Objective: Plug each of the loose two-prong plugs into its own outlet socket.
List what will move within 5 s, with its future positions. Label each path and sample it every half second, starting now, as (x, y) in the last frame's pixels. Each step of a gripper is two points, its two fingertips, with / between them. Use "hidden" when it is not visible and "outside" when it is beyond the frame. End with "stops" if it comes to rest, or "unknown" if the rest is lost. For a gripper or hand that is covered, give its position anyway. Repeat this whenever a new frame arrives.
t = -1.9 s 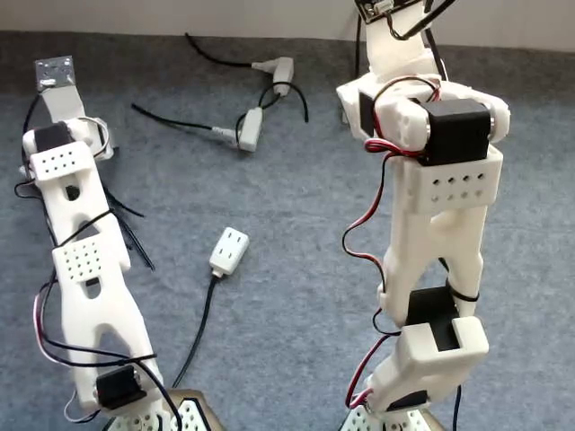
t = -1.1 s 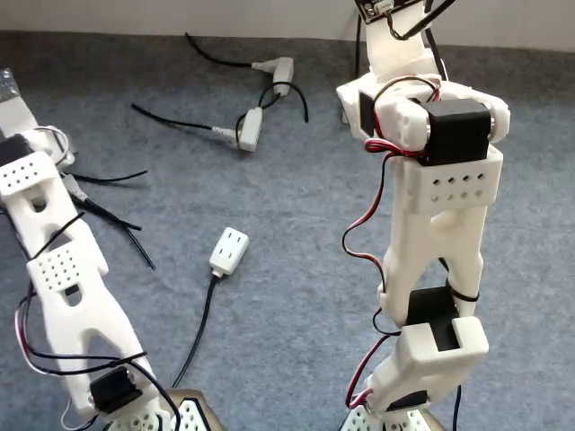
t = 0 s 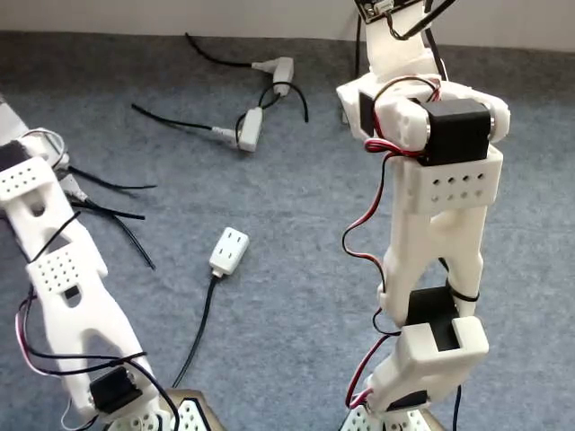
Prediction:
white two-prong plug: hidden hidden hidden hidden hidden (205, 177) (194, 180) (183, 178) (171, 175) (174, 171) (175, 171)
left gripper: (48, 166)/(56, 160) (78, 159)/(87, 154) (108, 164)/(118, 163) (159, 173)/(169, 177) (188, 173)/(207, 176) (199, 174)/(221, 177) (188, 177)/(204, 179) (177, 177)/(192, 180) (160, 171)/(177, 171) (146, 155)/(170, 152) (158, 167)/(177, 165)
right gripper: (367, 101)/(378, 99) (367, 101)/(378, 99) (367, 101)/(378, 99) (370, 101)/(381, 99) (391, 101)/(402, 99) (405, 101)/(415, 99) stops

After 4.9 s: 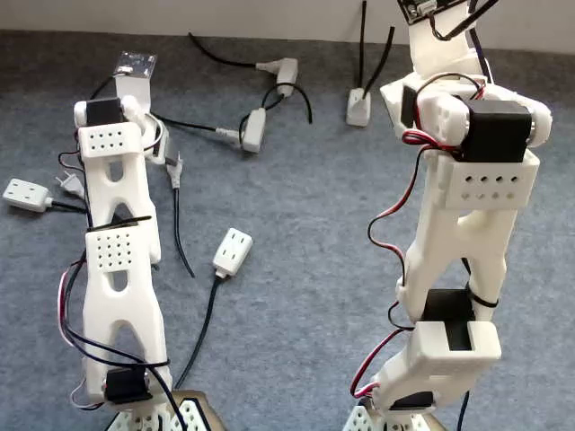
left gripper: (157, 166)/(176, 164) (161, 169)/(179, 167) (165, 171)/(181, 171) (163, 169)/(180, 167) (161, 167)/(178, 164) (159, 165)/(177, 161) (153, 169)/(169, 164) (146, 172)/(162, 168) (154, 179)/(178, 176) (161, 185)/(190, 181) (166, 184)/(201, 179)

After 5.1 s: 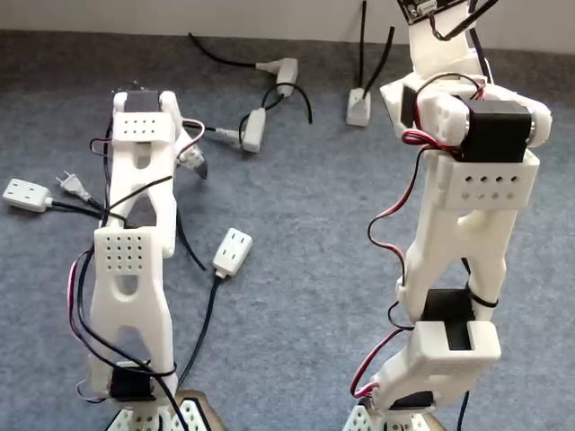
white two-prong plug: hidden hidden (157, 171) (147, 170) (145, 168) hidden hidden hidden (310, 270) (323, 277) (319, 242)
left gripper: (167, 183)/(204, 178) (160, 180)/(187, 175) (152, 177)/(171, 171) (145, 175)/(159, 166) (156, 174)/(169, 166) (191, 177)/(203, 174) (225, 181)/(237, 181) (268, 199)/(278, 204) (300, 269)/(307, 277) (313, 272)/(320, 280) (309, 242)/(320, 248)
right gripper: (405, 101)/(416, 99) (392, 106)/(403, 104) (381, 109)/(391, 108) (374, 110)/(385, 109) (376, 110)/(387, 108) (383, 109)/(394, 107) (391, 108)/(402, 106) (402, 108)/(412, 106) (454, 101)/(464, 101) (495, 97)/(506, 98) (446, 96)/(457, 95)

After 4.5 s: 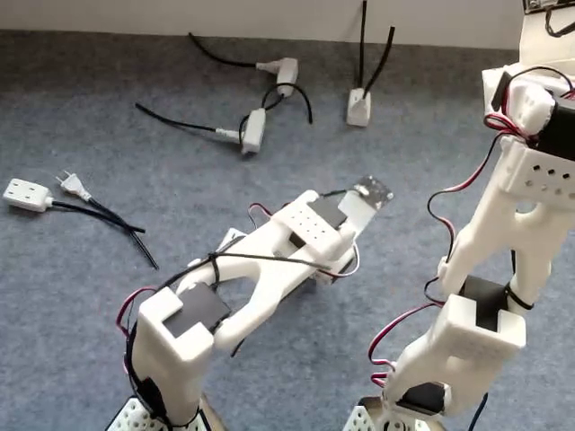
white two-prong plug: (323, 277) (319, 242) (315, 208) (313, 181) hidden hidden hidden (289, 165) (302, 156) hidden (244, 206)
left gripper: (313, 272)/(320, 280) (309, 242)/(320, 248) (306, 211)/(320, 216) (301, 185)/(318, 189) (290, 175)/(305, 180) (279, 165)/(293, 171) (269, 165)/(283, 171) (281, 166)/(293, 171) (291, 160)/(305, 164) (252, 165)/(264, 168) (238, 191)/(250, 195)
right gripper: (495, 97)/(506, 98) (446, 96)/(457, 95) (397, 95)/(409, 93) (352, 99)/(364, 95) (319, 120)/(330, 116) (287, 141)/(297, 136) (271, 142)/(281, 137) (295, 133)/(305, 129) (334, 99)/(344, 97) (367, 85)/(376, 84) (373, 84)/(382, 83)

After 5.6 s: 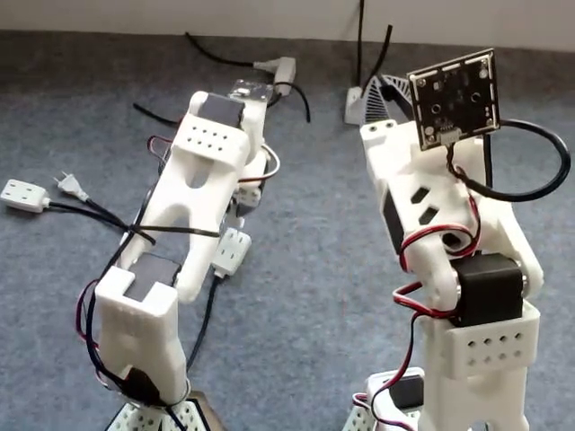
white two-prong plug: (234, 221) (238, 230) (240, 229) (240, 230) (240, 230) (241, 230) hidden hidden hidden hidden hidden
left gripper: (227, 213)/(239, 216) (233, 221)/(245, 224) (234, 220)/(246, 224) (234, 222)/(246, 226) (234, 223)/(246, 227) (233, 224)/(245, 227) (231, 224)/(243, 227) (229, 224)/(241, 227) (228, 228)/(239, 231) (225, 237)/(236, 239) (222, 245)/(234, 247)

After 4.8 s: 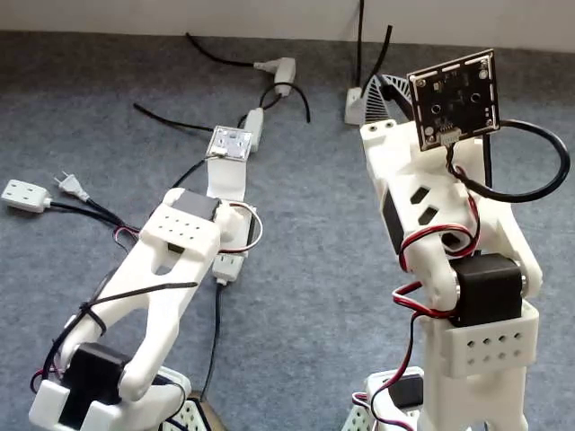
white two-prong plug: hidden hidden hidden hidden (226, 263) hidden hidden hidden hidden (215, 145) (215, 145)
white outlet socket: (228, 260) (228, 261) (227, 262) (228, 262) (229, 256) (236, 178) (246, 147) (245, 144) (242, 147) (238, 152) (238, 152)
left gripper: (223, 242)/(234, 244) (221, 249)/(233, 250) (219, 255)/(232, 256) (219, 260)/(232, 261) (220, 257)/(233, 258) (227, 177)/(240, 180) (232, 144)/(245, 146) (226, 140)/(258, 143) (134, 152)/(169, 150) (22, 167)/(54, 158) (19, 203)/(51, 187)
right gripper: (374, 76)/(383, 75) (374, 76)/(383, 75) (374, 76)/(383, 75) (374, 76)/(383, 75) (374, 76)/(383, 75) (375, 76)/(384, 75) (376, 75)/(385, 75) (376, 75)/(385, 75) (370, 78)/(379, 77) (363, 81)/(372, 80) (355, 84)/(364, 82)

